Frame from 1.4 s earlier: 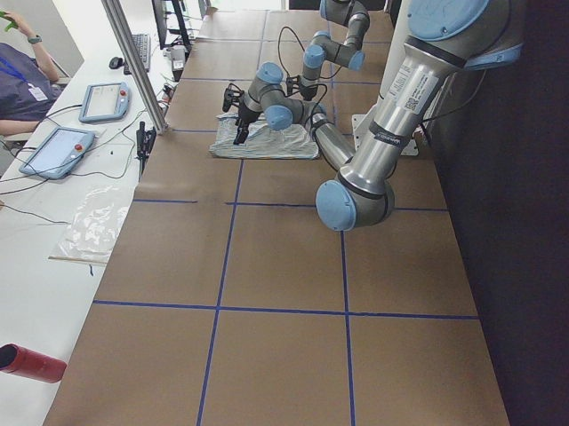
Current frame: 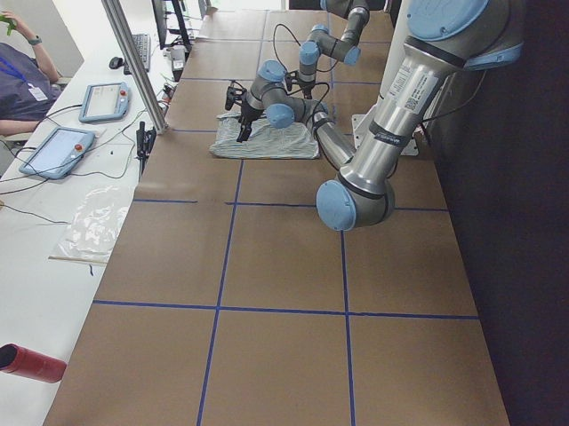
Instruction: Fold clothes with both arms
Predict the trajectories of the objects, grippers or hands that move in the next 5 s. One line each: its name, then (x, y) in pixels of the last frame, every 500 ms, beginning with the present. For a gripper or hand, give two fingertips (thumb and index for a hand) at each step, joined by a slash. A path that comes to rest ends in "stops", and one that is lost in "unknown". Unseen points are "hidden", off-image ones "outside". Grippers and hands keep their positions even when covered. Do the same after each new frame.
robot's left gripper: (239, 142)/(241, 124) (239, 142)/(241, 124) (239, 142)/(241, 125) (239, 143)/(241, 126) (239, 143)/(241, 125) (240, 141)/(242, 124) (241, 141)/(242, 123) (241, 138)/(243, 120) (241, 128)/(244, 110) (242, 124)/(245, 105) (242, 124)/(245, 105)
robot's right gripper: (309, 105)/(305, 91) (303, 98)/(300, 84) (283, 110)/(280, 95) (283, 114)/(279, 100) (285, 114)/(281, 99) (283, 106)/(279, 92) (278, 90)/(274, 76) (257, 99)/(253, 85) (246, 108)/(242, 94) (247, 113)/(242, 99) (250, 116)/(245, 102)

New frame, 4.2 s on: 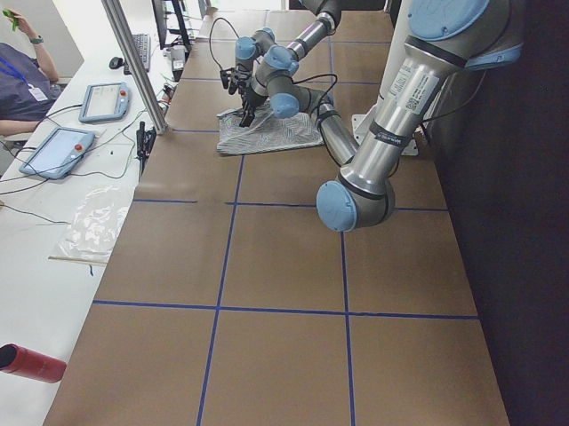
green-handled reacher stick: (26, 35) (31, 36) (36, 37) (39, 37) (29, 34) (32, 36) (37, 37) (37, 37) (34, 36) stops
robot's left gripper: (241, 125)/(244, 107) (242, 124)/(245, 105) (242, 124)/(245, 105) (242, 123)/(245, 104) (242, 123)/(246, 104) (242, 125)/(245, 106) (242, 126)/(245, 108) (242, 127)/(245, 108) (243, 127)/(246, 108) (254, 129)/(254, 110) (295, 142)/(288, 126)
robot's right gripper: (245, 110)/(241, 96) (248, 115)/(244, 101) (250, 116)/(245, 102) (242, 105)/(238, 91) (232, 87)/(227, 74) (225, 95)/(222, 82) (224, 111)/(220, 98) (227, 113)/(224, 99) (225, 105)/(221, 92) (227, 100)/(224, 88) (247, 87)/(245, 77)

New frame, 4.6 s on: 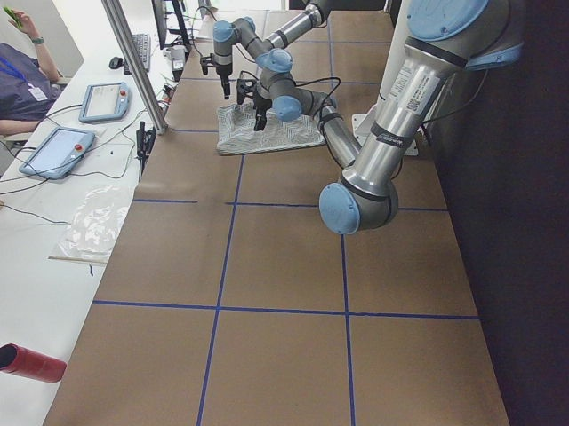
robot's left gripper: (264, 133)/(262, 114) (305, 145)/(296, 129) (321, 147)/(311, 134) (326, 147)/(315, 136) (326, 146)/(316, 136) (324, 146)/(317, 139) (320, 143)/(320, 142) stops
robot's right gripper: (231, 97)/(228, 85) (252, 84)/(250, 74) (257, 80)/(257, 71) (258, 81)/(258, 71) (258, 81)/(258, 71) (258, 81)/(258, 72) (258, 81)/(258, 71) (265, 87)/(269, 77) (288, 96)/(298, 88) (305, 111)/(317, 103) (307, 115)/(319, 107)

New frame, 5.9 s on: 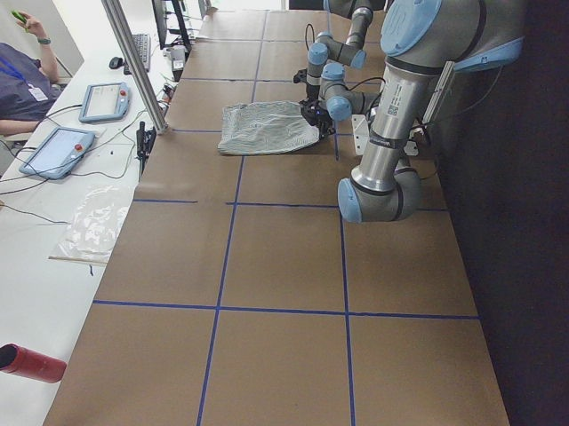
striped shirt: (268, 128) (269, 128) (276, 129) (283, 130) (284, 131) (279, 132) (274, 133) (272, 133) stops
green-handled reacher stick: (41, 43) (49, 31) (44, 34) (38, 36) (38, 35) (43, 30) (48, 25) (46, 25) (42, 25) stops
robot's left gripper: (321, 139)/(321, 139) (321, 139)/(321, 139) (322, 138)/(322, 137) (334, 136)/(334, 136) (340, 133)/(340, 133) (316, 131)/(315, 130) (296, 132)/(296, 132) (244, 145)/(242, 141) (225, 160)/(219, 143) (219, 165)/(218, 147) (194, 200)/(202, 180)
robot's right gripper: (308, 116)/(317, 110) (312, 115)/(313, 114) (311, 114)/(312, 113) (319, 111)/(320, 110) (326, 110)/(327, 110) (307, 107)/(308, 106) (290, 110)/(291, 110) (246, 110)/(250, 108) (223, 100)/(235, 93) (228, 86)/(235, 76) (242, 43)/(243, 32)

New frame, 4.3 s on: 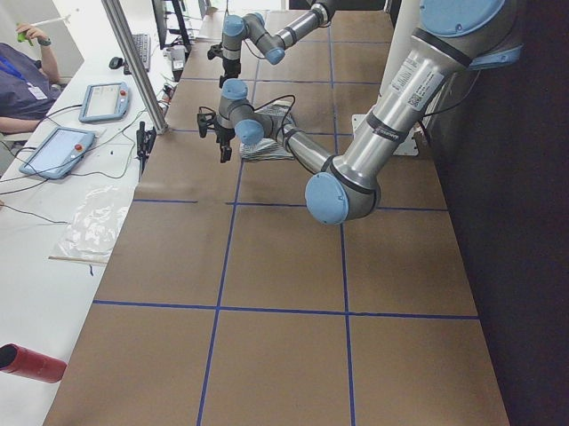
green-handled reacher stick: (40, 26) (43, 28) (44, 32) (43, 40) (41, 36) (43, 30) (45, 24) (44, 25) (41, 30) (37, 36) (39, 37)
human hand: (26, 29)/(18, 28) (26, 27)/(18, 24) (27, 24)/(19, 21) (27, 20)/(22, 18) (26, 24)/(19, 22) (26, 26)/(17, 23) (26, 26)/(17, 24) (26, 24)/(18, 24) (27, 21)/(20, 23) stops
robot's left gripper: (223, 162)/(220, 144) (202, 186)/(207, 166) (178, 235)/(196, 214) (185, 275)/(209, 253) (208, 310)/(229, 284) (233, 316)/(249, 287) (250, 308)/(260, 277) (252, 308)/(261, 277) stops
robot's right gripper: (226, 95)/(235, 86) (237, 55)/(240, 44) (259, 20)/(258, 12) (277, 6)/outside (282, 4)/outside stops

